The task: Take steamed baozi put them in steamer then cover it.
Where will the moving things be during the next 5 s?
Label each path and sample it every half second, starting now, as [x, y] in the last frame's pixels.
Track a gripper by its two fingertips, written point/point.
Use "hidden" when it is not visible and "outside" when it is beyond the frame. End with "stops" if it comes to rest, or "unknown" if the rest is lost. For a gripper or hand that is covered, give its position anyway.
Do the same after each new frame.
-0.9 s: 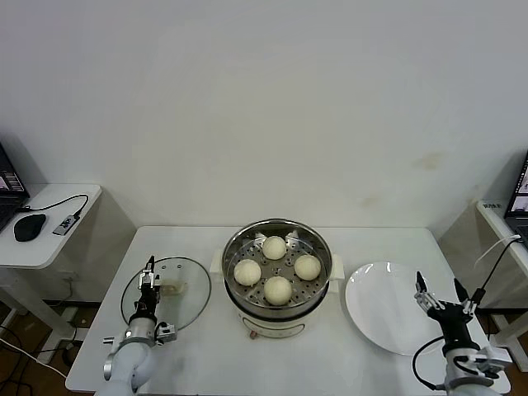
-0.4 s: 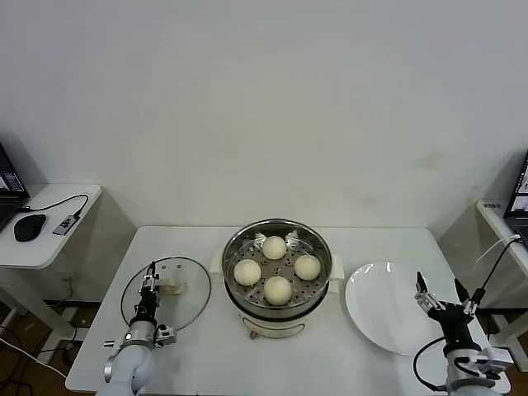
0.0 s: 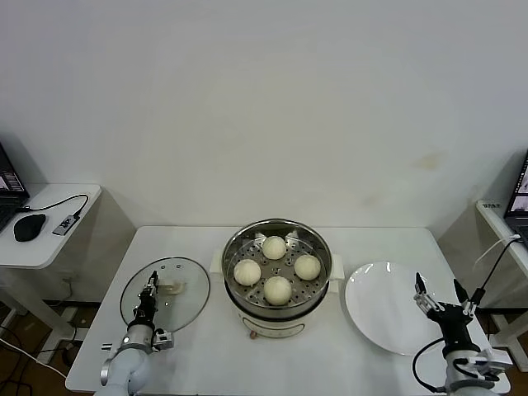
glass lid with white handle: [165, 296] [155, 295] [138, 287] [138, 268] [181, 255] [218, 256] [256, 256] [285, 257] [281, 259] [278, 261] [277, 262]
robot's left gripper: [156, 270]/[157, 275] [149, 269]/[150, 271] [126, 260]/[128, 261] [120, 239]/[122, 241] [163, 224]/[164, 227] [226, 207]/[227, 210] [272, 213]/[273, 216] [277, 223]/[278, 225] [275, 228]/[275, 230] [273, 230]/[273, 233] [271, 231]/[271, 234]
robot's right gripper: [453, 280]/[418, 273] [452, 278]/[417, 270] [452, 276]/[417, 268] [451, 279]/[417, 270] [452, 283]/[417, 274] [457, 286]/[422, 277] stops

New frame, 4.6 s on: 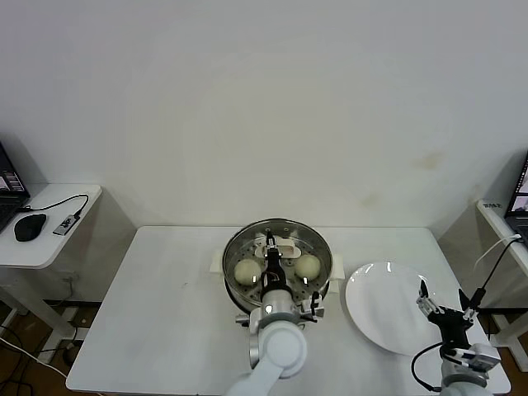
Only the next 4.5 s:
robot's left gripper: [272, 231]/[272, 233] [270, 230]/[271, 233] [271, 231]/[272, 234] [271, 227]/[273, 239] [273, 225]/[278, 250] [253, 223]/[265, 249] [204, 223]/[233, 244] [155, 273]/[192, 282] [152, 320]/[188, 326] [152, 331]/[188, 336]
robot's right gripper: [459, 290]/[424, 280] [459, 290]/[423, 280] [459, 290]/[423, 280] [459, 290]/[423, 280] [459, 291]/[423, 281] [457, 290]/[421, 281] [448, 287]/[411, 282] [424, 303]/[389, 301] [410, 318]/[375, 319] [403, 322]/[370, 325]

